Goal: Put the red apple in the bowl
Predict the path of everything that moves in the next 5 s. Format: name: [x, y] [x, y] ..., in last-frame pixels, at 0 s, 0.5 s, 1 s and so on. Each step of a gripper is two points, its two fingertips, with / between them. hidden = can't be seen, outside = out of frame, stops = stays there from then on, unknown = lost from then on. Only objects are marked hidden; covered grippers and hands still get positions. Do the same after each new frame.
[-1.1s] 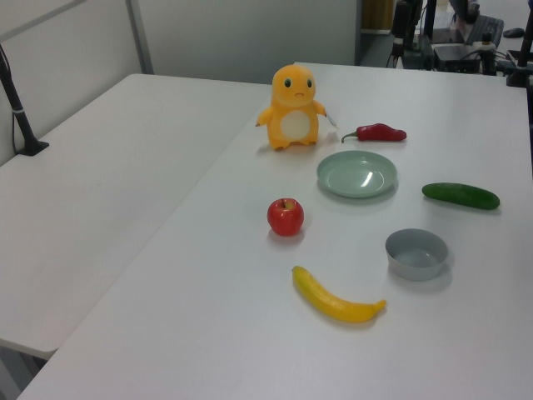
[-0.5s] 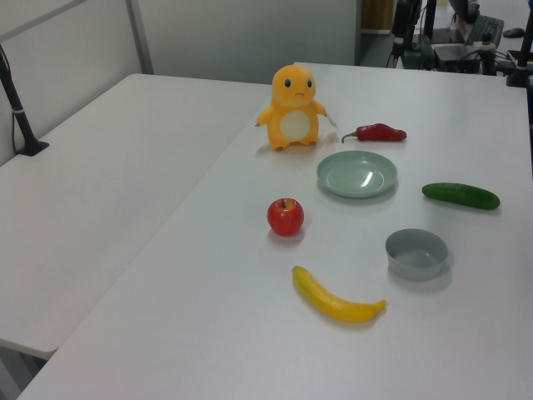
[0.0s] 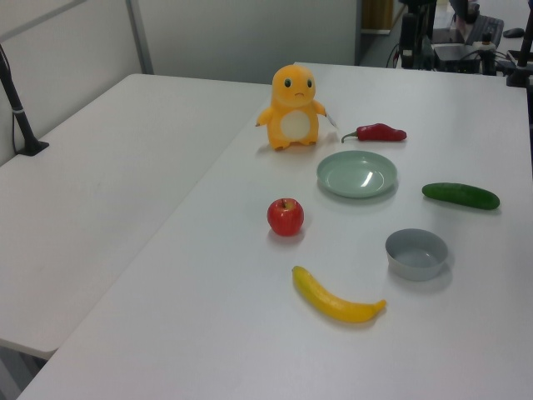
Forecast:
red apple: [286, 217] [286, 217] [286, 217] [286, 217] [286, 217] [286, 215] [285, 213] [300, 202] [336, 181] [395, 191] [426, 218]
gripper: [415, 57]/[407, 68] [369, 80]/[358, 93] [329, 112]/[318, 126] [312, 150]/[303, 166] [301, 184]/[294, 203] [289, 197]/[283, 218] [287, 201]/[283, 219] [285, 187]/[281, 204] [334, 168]/[333, 186] [390, 177]/[399, 197] [417, 204]/[432, 225]

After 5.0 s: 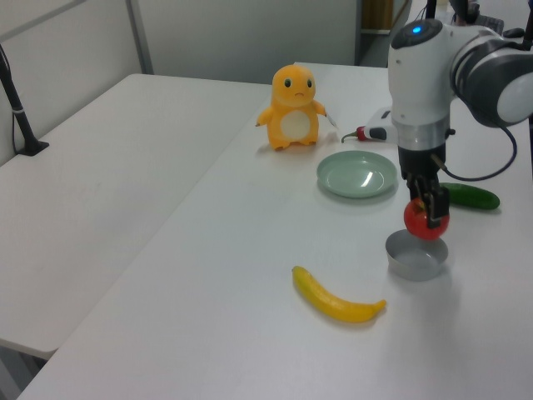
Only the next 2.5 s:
red apple: [426, 218] [427, 222] [424, 240] [423, 248] stops
gripper: [416, 203]/[432, 225] [418, 205]/[435, 228] [415, 202]/[434, 230] [392, 161]/[396, 188] [375, 96]/[364, 116] [393, 69]/[379, 87]

